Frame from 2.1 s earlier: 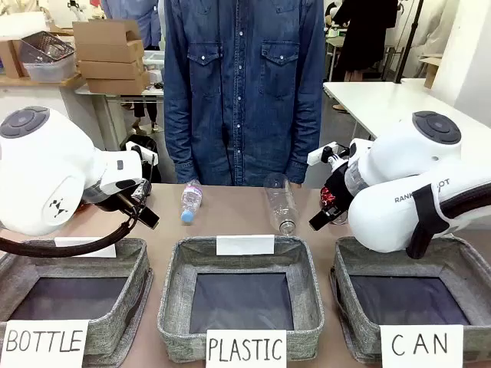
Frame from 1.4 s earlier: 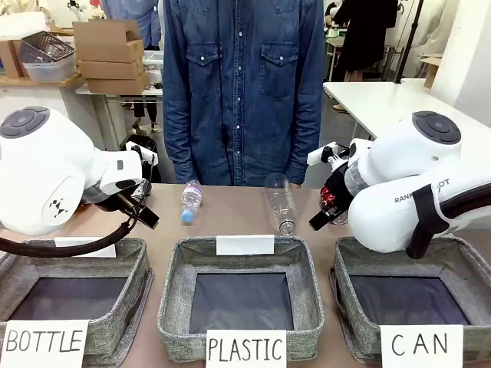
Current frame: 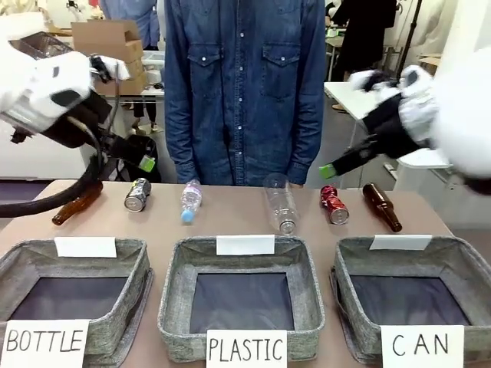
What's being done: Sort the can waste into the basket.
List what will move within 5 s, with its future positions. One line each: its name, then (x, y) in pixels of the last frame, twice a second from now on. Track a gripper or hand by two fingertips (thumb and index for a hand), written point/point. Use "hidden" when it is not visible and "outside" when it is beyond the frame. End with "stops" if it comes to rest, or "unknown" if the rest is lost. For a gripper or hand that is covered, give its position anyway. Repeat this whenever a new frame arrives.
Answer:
dark brown glass bottle: (381, 205) (381, 205) (381, 205) (381, 205) (373, 198) (333, 161) (261, 92) (240, 77) (217, 75) (153, 130) (78, 241)
black and silver can: (138, 195) (138, 195) (138, 195) (138, 195) (138, 195) (138, 195) (138, 195) (137, 195) (136, 194) (117, 172) hidden
hand on the left: outside outside outside outside outside outside (226, 140)/(229, 149) (240, 84)/(241, 114) (236, 81)/(222, 100) (172, 136)/(144, 149) (100, 237)/(60, 249)
hand on the right: (290, 189)/(294, 198) (291, 187)/(295, 196) (296, 179)/(300, 188) (320, 164)/(323, 176) (361, 189)/(384, 196) (322, 155)/(345, 159) (267, 87)/(257, 106) (264, 99)/(253, 118) (291, 159)/(291, 167) (301, 188)/(306, 195) (293, 185)/(297, 192)
robot's left gripper: (149, 167)/(124, 153) (62, 125)/(59, 150) (57, 116)/(58, 148) (53, 118)/(53, 148) (91, 121)/(82, 149) (139, 142)/(117, 161) (142, 155)/(118, 171) (149, 188)/(122, 197) (142, 199)/(136, 201) (138, 189)/(127, 192) (15, 165)/(9, 170)
robot's right gripper: (347, 159)/(324, 171) (429, 143)/(431, 115) (431, 146)/(434, 112) (436, 146)/(438, 113) stops

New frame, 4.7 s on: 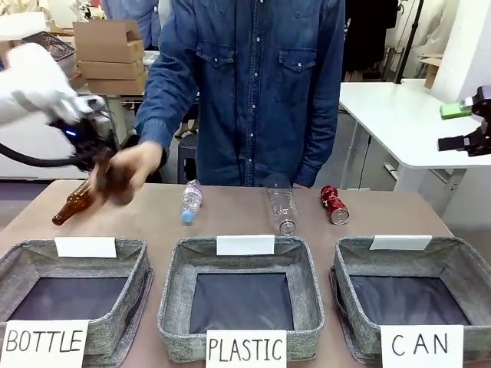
dark brown glass bottle: (113, 181) (55, 281) (48, 294) (51, 291) (51, 291) (53, 291) (53, 291) (53, 291) (50, 292) stops
black and silver can: (100, 152) hidden hidden hidden (68, 144) (212, 203) (249, 226) (288, 272) (356, 247) (400, 234) (407, 244)
small plastic bottle with blue cap: (191, 201) (191, 201) (191, 201) (191, 201) (191, 201) hidden (191, 201) (191, 201) (192, 202) (211, 171) (247, 103)
hand on the left: (132, 189)/(96, 195) (78, 270)/(35, 285) (77, 284)/(20, 301) (182, 153)/(178, 165) outside outside outside (195, 187)/(180, 195) (201, 190)/(183, 201) (218, 159)/(207, 177) (243, 89)/(254, 114)
robot's left gripper: (114, 175)/(103, 178) outside outside outside (62, 137)/(72, 152) (246, 199)/(245, 216) (273, 215)/(270, 229) (319, 274)/(313, 276) (389, 261)/(384, 246) (423, 248)/(420, 231) (431, 251)/(422, 225)
robot's right gripper: (436, 146)/(438, 114) (436, 146)/(438, 114) (436, 146)/(438, 114) (436, 146)/(438, 113) (441, 144)/(443, 112) outside outside outside outside outside outside

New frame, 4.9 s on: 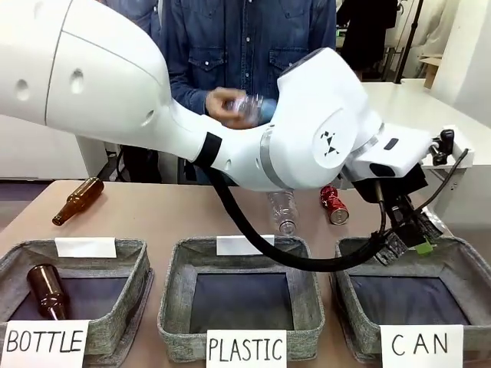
black and silver can: (408, 236) (403, 276) (397, 294) stops
small plastic bottle with blue cap: (247, 109) (248, 77) hidden hidden (251, 64) (253, 66) (251, 67) (248, 68) (245, 119) (238, 217) (229, 298)
hand on the left: (245, 94)/(252, 120) (237, 69)/(261, 89) outside outside outside outside outside outside (232, 105)/(251, 132) (230, 170)/(228, 202) (227, 208)/(206, 235)
robot's left gripper: (429, 253)/(419, 222) (431, 251)/(419, 217) (416, 254)/(401, 223) (381, 238)/(361, 217) (381, 238)/(361, 217) (357, 225)/(334, 214) (332, 208)/(314, 195) (169, 142)/(157, 164) (87, 87)/(99, 136) (108, 97)/(112, 141) (106, 96)/(110, 141)
robot's right gripper: outside outside outside outside (470, 191)/(484, 162) (480, 190)/outside (479, 191)/outside (443, 180)/(458, 148) (398, 155)/(408, 110) (404, 159)/(415, 115) (403, 163)/(411, 121)

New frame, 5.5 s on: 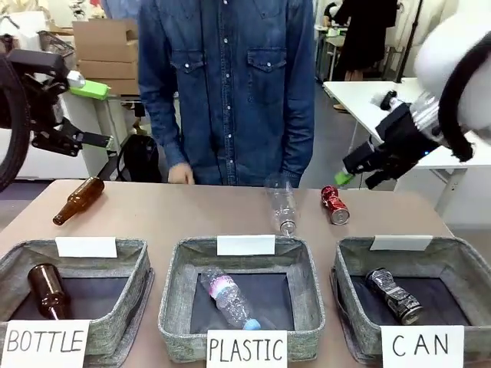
small plastic bottle with blue cap: (229, 298) (229, 298) (229, 298) (229, 298) (229, 298) (229, 298) (229, 298) (229, 298) (229, 298) (217, 301) (214, 304)
large clear plastic bottle: (281, 203) (281, 203) (281, 203) (282, 203) (283, 190) (276, 126) (275, 94) (265, 153) (258, 273) (261, 293) (254, 295)
hand on the right: outside outside (269, 165)/(275, 174) (267, 181)/(280, 189) (268, 182)/(283, 193) (282, 100)/(269, 145) (295, 83)/(253, 105) (267, 128)/(259, 173) (242, 257)/(292, 287) (246, 263)/(285, 280) (261, 167)/(261, 186)
robot's left gripper: (106, 97)/(111, 142) (105, 97)/(110, 141) (72, 168)/(63, 204) stops
robot's right gripper: (364, 188)/(336, 181) (376, 184)/(346, 181) (363, 187)/(334, 185) (343, 196)/(317, 191) (427, 177)/(408, 157) (459, 193)/(440, 171) (401, 190)/(382, 173) (415, 185)/(397, 167) (443, 180)/(428, 158) (393, 180)/(376, 163) (465, 179)/(450, 155)

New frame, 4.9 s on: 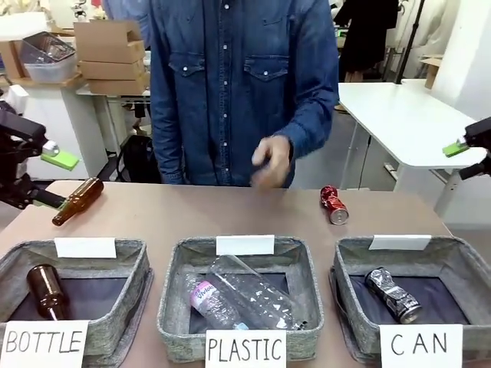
amber glass bottle: (79, 200) (79, 200) (79, 200) (79, 200) (79, 200) (95, 188) (177, 130) (231, 72) (233, 51) (153, 166) (97, 270)
black and silver can: (394, 295) (394, 295) (394, 295) (394, 295) (394, 295) (394, 295) (394, 295) (394, 295) (394, 295) (386, 299) (376, 302)
red can: (334, 205) (334, 205) (334, 205) (334, 205) (334, 205) (336, 205) (337, 204) (358, 195) (418, 224) (434, 281) (424, 303)
hand on the left: outside outside outside outside outside (108, 185)/(84, 184) (174, 125)/(185, 130) (216, 74)/(250, 74) (216, 59)/(252, 52) (154, 158)/(148, 167) (112, 256)/(82, 276)
hand on the right: (255, 162)/(254, 184) (285, 189)/(290, 196) (283, 188)/(288, 196) (281, 188)/(286, 197) (286, 189)/(291, 197) (291, 190)/(296, 198) (292, 191)/(297, 198) (294, 191)/(298, 199) outside (294, 189)/(298, 197) (293, 187)/(298, 195)
robot's left gripper: (74, 167)/(65, 203) (74, 168)/(65, 203) (74, 168)/(65, 203) (74, 168)/(65, 203) (74, 168)/(65, 203) (74, 168)/(65, 203) (74, 168)/(65, 203) (74, 167)/(65, 203) (74, 167)/(65, 203) (74, 168)/(65, 203) (23, 143)/(12, 179)
robot's right gripper: (458, 177)/(443, 154) (420, 180)/(404, 160) (351, 191)/(328, 184) (351, 201)/(326, 198) (346, 204)/(320, 201) (337, 208)/(319, 207) (335, 208)/(323, 207) (349, 198)/(337, 198) (419, 227)/(407, 225) (443, 251)/(423, 250) (443, 250)/(419, 248)

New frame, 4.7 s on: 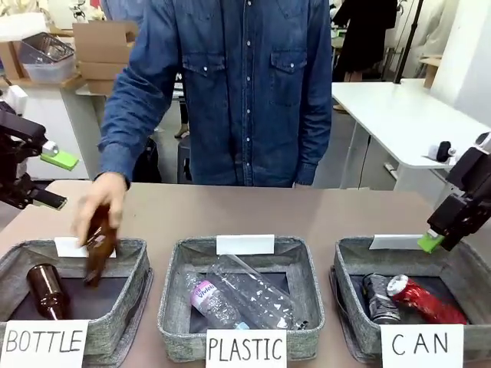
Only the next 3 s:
amber glass bottle: (100, 241) (94, 288) stops
hand on the left: (114, 225)/(80, 243) (111, 277)/(84, 297) (156, 162)/(146, 177) outside outside outside outside
robot's left gripper: (74, 168)/(65, 203) outside outside (60, 104)/(67, 151) (118, 125)/(118, 167) (124, 127)/(125, 170) (124, 127)/(124, 170)
robot's right gripper: (441, 250)/(421, 249) (440, 251)/(417, 248) (437, 245)/(415, 240) (399, 198)/(398, 167) (385, 154)/(403, 106) (387, 158)/(403, 111) (387, 158)/(403, 111)

